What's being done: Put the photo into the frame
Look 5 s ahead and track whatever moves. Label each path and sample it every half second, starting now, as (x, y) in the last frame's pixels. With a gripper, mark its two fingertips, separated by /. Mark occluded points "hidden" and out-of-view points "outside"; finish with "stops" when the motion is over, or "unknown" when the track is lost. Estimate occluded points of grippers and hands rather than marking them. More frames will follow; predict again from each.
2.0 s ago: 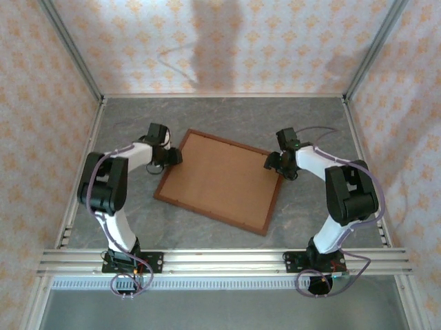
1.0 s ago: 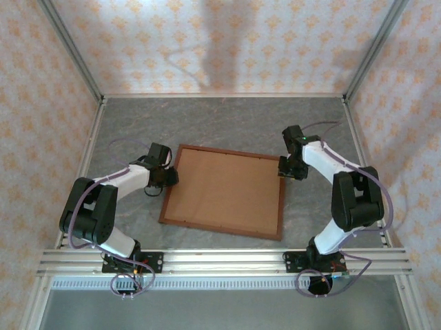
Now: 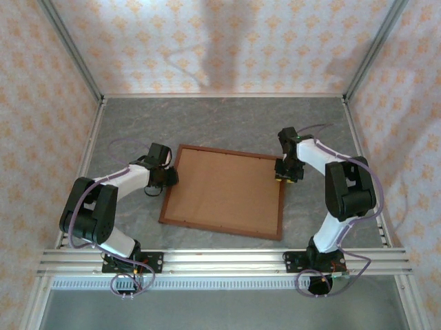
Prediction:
robot's right gripper: (280, 179)/(287, 181) (278, 180)/(285, 181) (277, 179)/(285, 181) (285, 191)/(293, 193) (282, 203)/(289, 205) (280, 207)/(287, 208) (279, 208)/(286, 209) (278, 208)/(284, 209) (277, 208)/(283, 210) (276, 204)/(284, 205) (280, 182)/(290, 185)

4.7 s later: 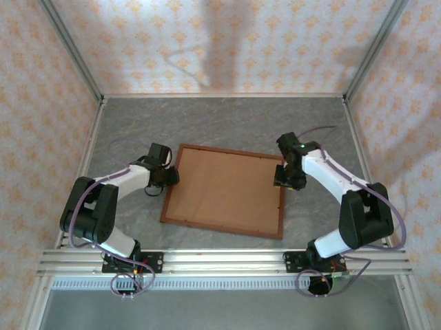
robot's left gripper: (172, 180)/(176, 179) (172, 180)/(176, 179) (174, 180)/(179, 179) (172, 187)/(183, 185) (161, 178)/(173, 173) (163, 174)/(176, 169) (164, 170)/(175, 166) (171, 167)/(179, 164) (175, 168)/(181, 166) (177, 166)/(183, 165) (178, 167)/(186, 166)
robot's right gripper: (279, 186)/(289, 188) (279, 183)/(287, 185) (283, 182)/(287, 183) (285, 176)/(289, 177) stops

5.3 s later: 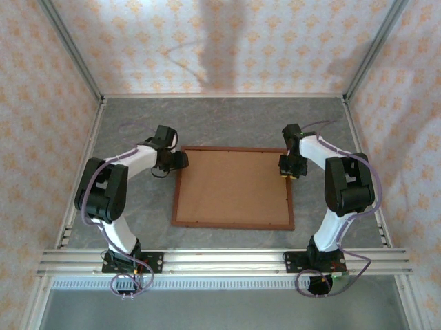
robot's left gripper: (175, 166)/(185, 163) (174, 163)/(181, 161) (176, 163)/(183, 161) (176, 164)/(184, 162) (176, 163)/(184, 162) (178, 165)/(186, 164) (178, 165)/(186, 164) (178, 166)/(189, 164) (171, 166)/(185, 164) (164, 178)/(178, 174) (165, 180)/(180, 176)

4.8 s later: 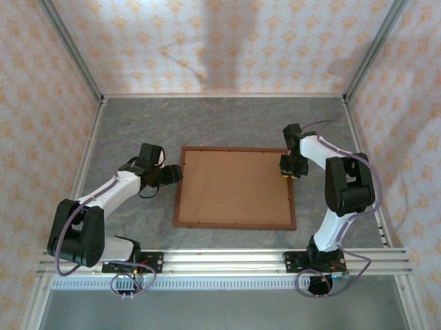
robot's left gripper: (165, 179)/(179, 175) (165, 178)/(179, 175) (166, 181)/(180, 178) (169, 188)/(179, 185) (170, 196)/(178, 195) (170, 197)/(178, 195) (169, 196)/(177, 195) (171, 198)/(179, 196) (174, 199)/(181, 197) (176, 199)/(184, 198) (177, 199)/(186, 198)

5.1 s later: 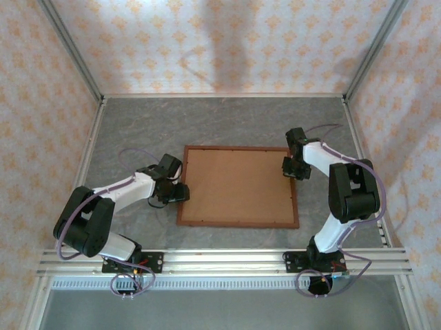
wooden picture frame: (238, 186) (232, 184) (213, 177) (211, 176) (209, 175) (209, 175) (207, 174) (206, 173) (204, 171) (203, 171) (200, 167)
robot's left gripper: (176, 199)/(186, 197) (170, 181)/(187, 180) (201, 181)/(217, 187) (232, 194)/(243, 209) (234, 198)/(240, 211) (238, 202)/(240, 207) (237, 203)/(238, 205) (238, 199)/(239, 200) (235, 196)/(238, 201) (229, 183)/(238, 202) (224, 181)/(234, 203)
robot's right gripper: (290, 176)/(294, 177) (285, 173)/(290, 174) (257, 154)/(265, 157) (273, 153)/(291, 159) (275, 164)/(293, 169) (273, 170)/(291, 175) (267, 182)/(283, 188) (258, 185)/(270, 192) (261, 185)/(267, 189) (260, 185)/(264, 188) (258, 180)/(261, 182)

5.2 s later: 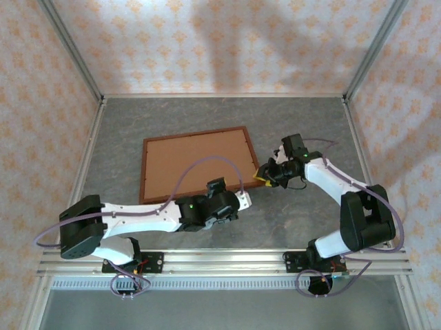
wooden picture frame: (198, 164) (197, 163) (198, 162) (196, 162) (190, 147) (200, 138) (215, 131) (223, 143) (229, 153) (231, 158) (232, 161)
robot's left gripper: (225, 183)/(233, 205) (220, 176)/(225, 194) (223, 179)/(224, 185) (222, 180)/(223, 183) (213, 159)/(215, 162) (192, 117)/(196, 119) (190, 104)/(194, 103) (192, 116)/(193, 114) (191, 133)/(192, 131) (190, 144)/(192, 140) (186, 155)/(190, 146)
robot's right gripper: (257, 178)/(260, 180) (257, 176)/(260, 178) (257, 176)/(260, 179) (257, 164)/(268, 173) (288, 116)/(304, 126) (295, 112)/(314, 122) (284, 123)/(303, 130) (281, 133)/(300, 139) (270, 146)/(289, 153) (269, 150)/(290, 157) (270, 152)/(291, 158)

